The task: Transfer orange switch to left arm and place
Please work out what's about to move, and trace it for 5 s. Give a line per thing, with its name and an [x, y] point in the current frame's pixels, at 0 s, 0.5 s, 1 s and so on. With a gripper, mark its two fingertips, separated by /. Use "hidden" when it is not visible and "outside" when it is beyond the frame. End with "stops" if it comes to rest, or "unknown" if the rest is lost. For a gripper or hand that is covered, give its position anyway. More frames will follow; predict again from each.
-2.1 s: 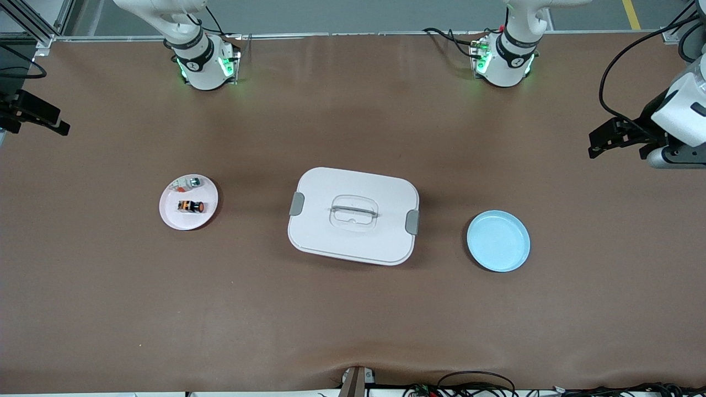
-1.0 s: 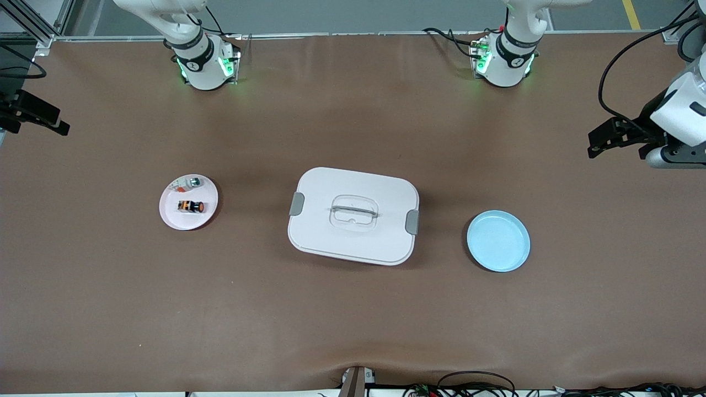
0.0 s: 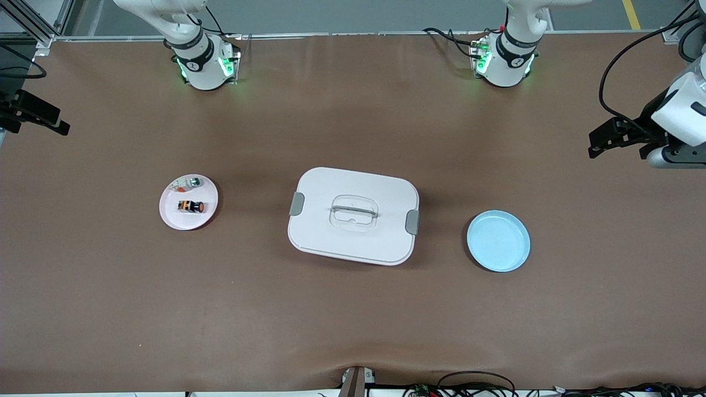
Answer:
robot's right gripper: [21, 129]/[67, 131] [17, 128]/[62, 131] [19, 129]/[64, 132] [37, 138]/[79, 140] [81, 165]/[117, 169] [117, 187]/[149, 191] [144, 195]/[173, 198] [156, 201]/[184, 204] [163, 206]/[189, 209] [170, 207]/[197, 210] [174, 206]/[200, 208]

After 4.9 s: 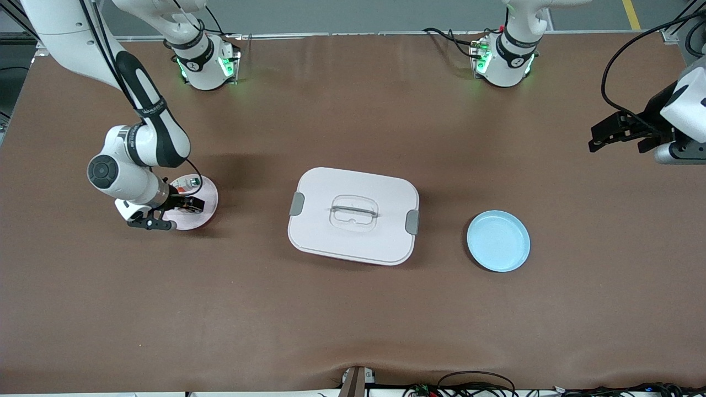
orange and black switch: [191, 206] [191, 206] [191, 206] [191, 206] [192, 207] [196, 207] [207, 207] [226, 205] [251, 201] [281, 194] [305, 195]
robot's left gripper: [592, 148]/[637, 149] [589, 147]/[634, 148] [589, 146]/[633, 147] [592, 147]/[636, 147] [591, 147]/[635, 147] [586, 146]/[630, 147] [570, 144]/[612, 147] [520, 149]/[550, 157] [461, 173]/[483, 181] [402, 185]/[424, 193] [384, 200]/[406, 204]
robot's right gripper: [173, 206]/[199, 209] [174, 205]/[201, 208] [175, 204]/[201, 207] [177, 205]/[201, 207] [180, 207]/[200, 210] [182, 205]/[201, 208] [190, 200]/[209, 206] [213, 195]/[232, 204] [243, 188]/[261, 202] [276, 178]/[291, 198] [304, 180]/[314, 204]

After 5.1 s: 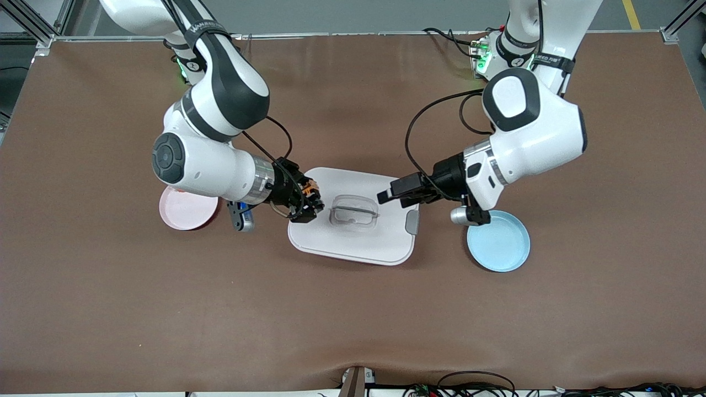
orange and black switch: [311, 196] [334, 204] [348, 206] [354, 207] [359, 208] [362, 210] [363, 211] [365, 211] [368, 214] [374, 218] [384, 218]
robot's left gripper: [378, 200]/[399, 204] [358, 195]/[381, 200] [353, 198]/[377, 205] [354, 206]/[378, 212] [350, 210]/[374, 217] [348, 210]/[370, 216] [349, 213]/[364, 218] [351, 214]/[362, 219] [352, 215]/[363, 219] [354, 216]/[365, 221] [368, 209]/[379, 214]
robot's right gripper: [311, 184]/[320, 209] [336, 193]/[343, 219] [348, 199]/[354, 226] [357, 200]/[361, 228] [364, 202]/[366, 230] [367, 207]/[368, 235] [368, 205]/[370, 234] [369, 206]/[371, 234] [370, 201]/[371, 236] [357, 198]/[359, 237] [321, 193]/[329, 232]

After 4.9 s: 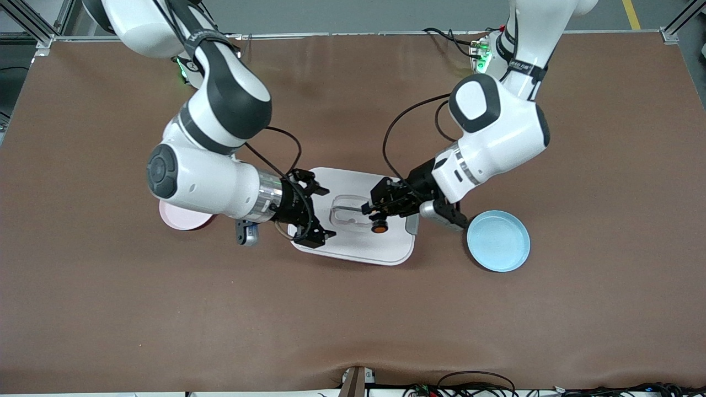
orange and black switch: [378, 222] [419, 198] [460, 187] [499, 174] [528, 164] [533, 167] [535, 184] [531, 203] [521, 217] [513, 225] [505, 230]
robot's left gripper: [363, 211]/[374, 216] [404, 188]/[416, 194] [449, 177]/[462, 184] [486, 162]/[503, 167] [513, 157]/[530, 153] [516, 167]/[525, 154] [526, 185]/[530, 170] [520, 205]/[522, 191] [509, 219]/[511, 205] [508, 226]/[509, 213] [498, 230]/[498, 217]
robot's right gripper: [327, 194]/[334, 233] [272, 191]/[288, 226] [216, 189]/[243, 213] [151, 186]/[186, 196] [91, 165]/[131, 171] [69, 156]/[111, 162] [67, 156]/[108, 161] [63, 157]/[104, 163] [67, 158]/[108, 167] [42, 137]/[87, 148] [48, 138]/[94, 146]

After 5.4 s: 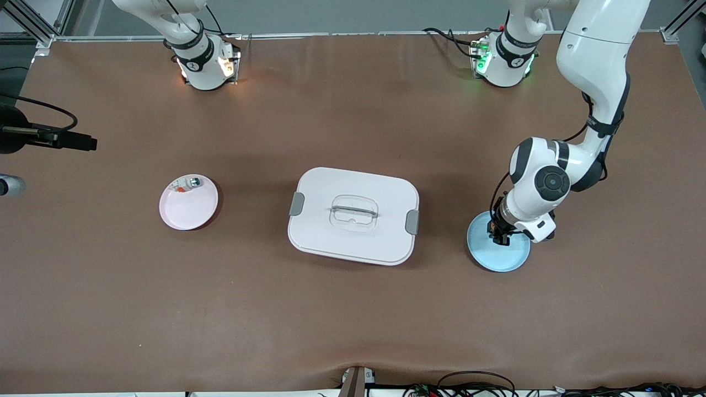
robot's left gripper: [492, 236]/[492, 224] [490, 240]/[490, 228] [489, 241]/[490, 229] [490, 241]/[490, 229] [491, 248]/[491, 222] [491, 249]/[492, 222] [497, 253]/[496, 226] [492, 250]/[497, 224] [486, 241]/[503, 221] [483, 239]/[507, 228] [484, 233]/[511, 231]
robot's right gripper: [49, 136]/[94, 144] [41, 136]/[88, 143] [26, 133]/[74, 138] [29, 133]/[76, 136] [23, 139]/[72, 136] [23, 138]/[71, 136] [20, 136]/[69, 135] [18, 134]/[65, 133] [17, 132]/[63, 132] [14, 134]/[61, 134] [10, 135]/[58, 135]

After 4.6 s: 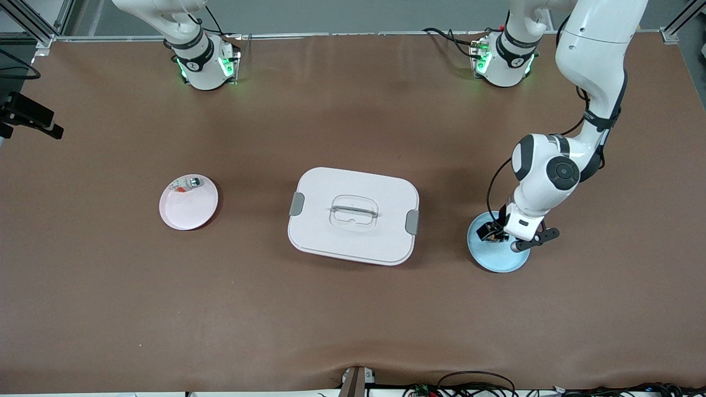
robot's left gripper: [482, 238]/[507, 229] [485, 233]/[513, 232] [500, 234]/[529, 231] [531, 220]/[562, 220] [553, 198]/[589, 199] [578, 151]/[617, 153] [603, 112]/[648, 115] [612, 157]/[659, 159] [599, 171]/[644, 173] [596, 155]/[641, 157] [598, 147]/[645, 148]

